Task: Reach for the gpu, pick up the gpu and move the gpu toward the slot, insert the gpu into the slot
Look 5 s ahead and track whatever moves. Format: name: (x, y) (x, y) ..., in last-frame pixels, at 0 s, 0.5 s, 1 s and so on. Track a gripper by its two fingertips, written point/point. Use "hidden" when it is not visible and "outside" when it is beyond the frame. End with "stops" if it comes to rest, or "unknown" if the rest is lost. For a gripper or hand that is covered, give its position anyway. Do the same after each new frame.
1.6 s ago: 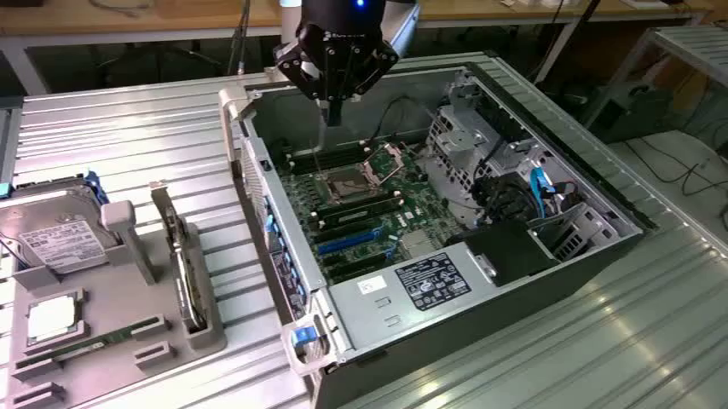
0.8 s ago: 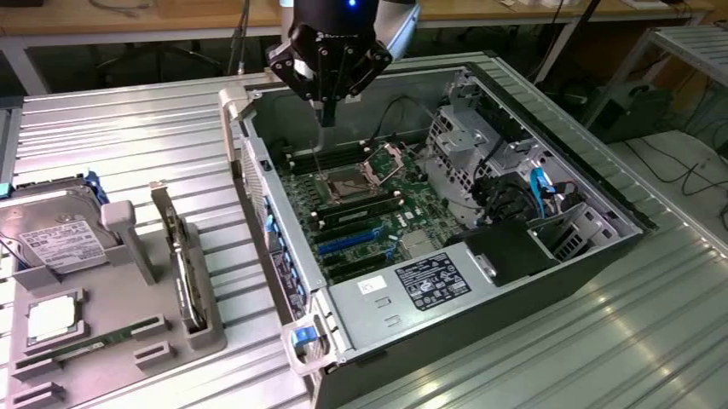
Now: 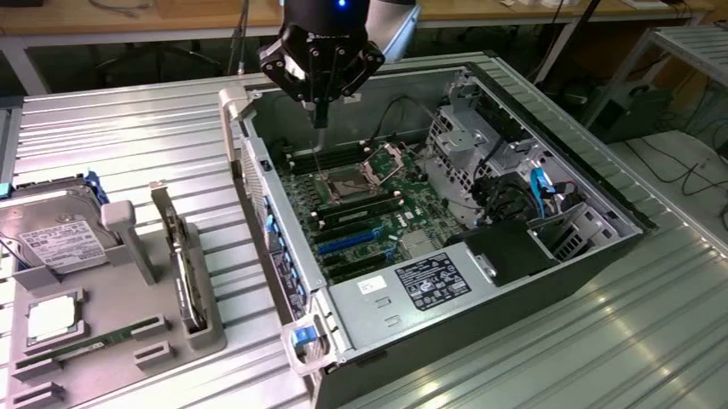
gripper: (319, 122)/(319, 122) (314, 123)/(314, 123) (310, 124)/(309, 124) (305, 124)/(305, 124) (302, 125)/(301, 125) (297, 126)/(297, 126) (293, 126)/(292, 126) (285, 127)/(285, 128) (282, 128)/(282, 128) (278, 129)/(278, 129) (272, 130)/(271, 130)

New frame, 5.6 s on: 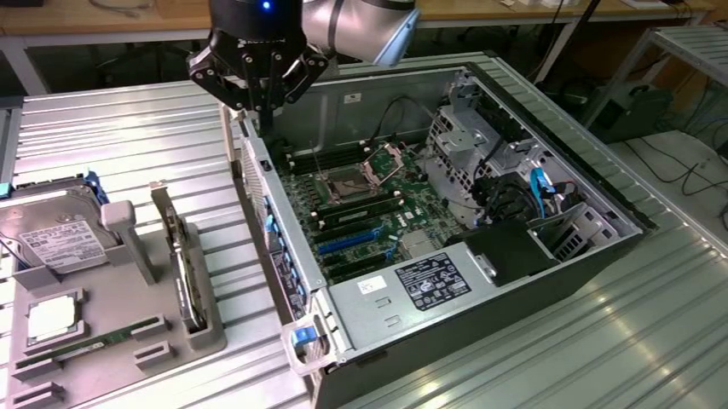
gripper: (267, 130)/(266, 131) (262, 131)/(262, 131) (258, 132)/(257, 132) (254, 133)/(253, 133) (249, 133)/(249, 134) (245, 134)/(244, 134) (240, 135)/(239, 135) (234, 136)/(234, 136) (228, 137)/(227, 137) (218, 139)/(218, 139) (211, 141)/(210, 141)

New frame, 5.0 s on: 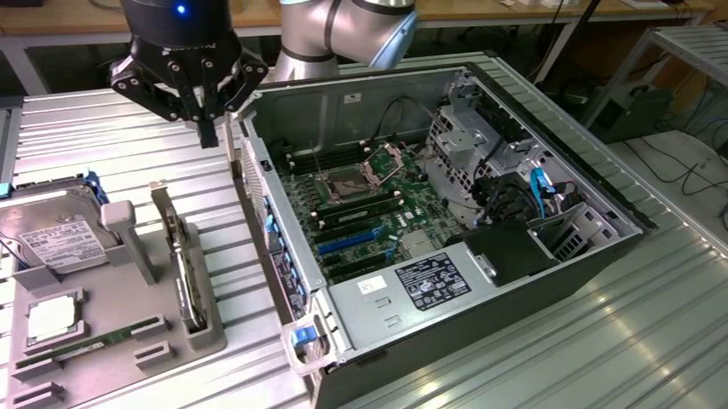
gripper: (211, 141)/(210, 141) (206, 142)/(205, 142) (200, 143)/(199, 143) (195, 144)/(194, 144) (191, 145)/(190, 145) (187, 146)/(186, 146) (183, 146)/(182, 147) (177, 148)/(176, 148) (174, 148)/(173, 148) (169, 149)/(169, 149) (164, 150)/(164, 150)

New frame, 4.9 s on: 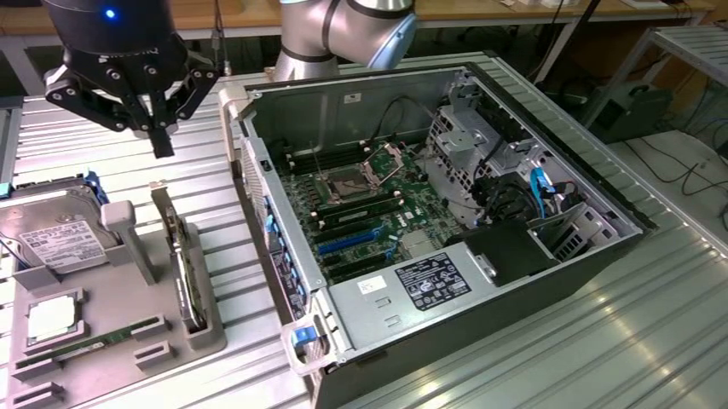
gripper: (166, 150)/(165, 150) (159, 151)/(159, 152) (153, 153)/(152, 153) (146, 154)/(145, 154) (144, 155)/(143, 155) (144, 155)/(143, 155) (144, 155)/(143, 155) (151, 153)/(135, 157) (161, 150)/(125, 158) (173, 146)/(109, 159) (174, 153)/(110, 167)

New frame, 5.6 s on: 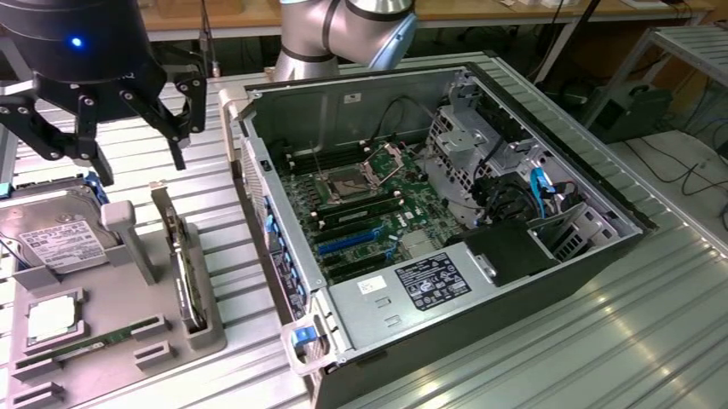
gripper: (177, 163)/(113, 177) (180, 173)/(116, 186) (183, 186)/(121, 200) (186, 193)/(125, 206) (187, 198)/(127, 211) (190, 205)/(131, 219) (190, 210)/(133, 225) (194, 222)/(138, 238) (196, 229)/(141, 245) (198, 235)/(144, 251) (200, 244)/(147, 259)

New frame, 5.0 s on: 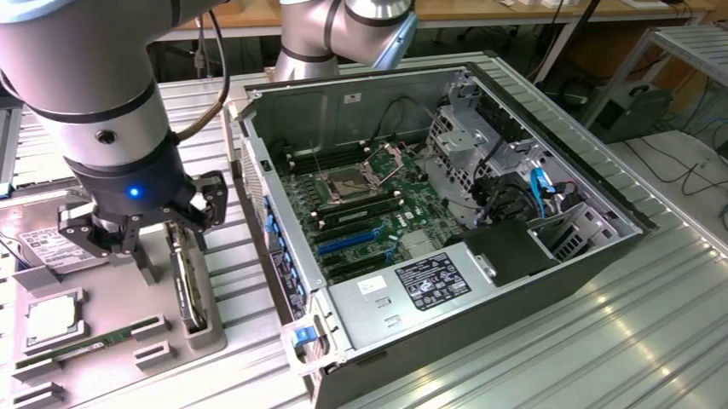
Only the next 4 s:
gripper: (200, 244)/(147, 259) (202, 248)/(149, 264) (203, 252)/(152, 268) (205, 257)/(154, 272) (206, 260)/(156, 276) (207, 264)/(158, 280) stops

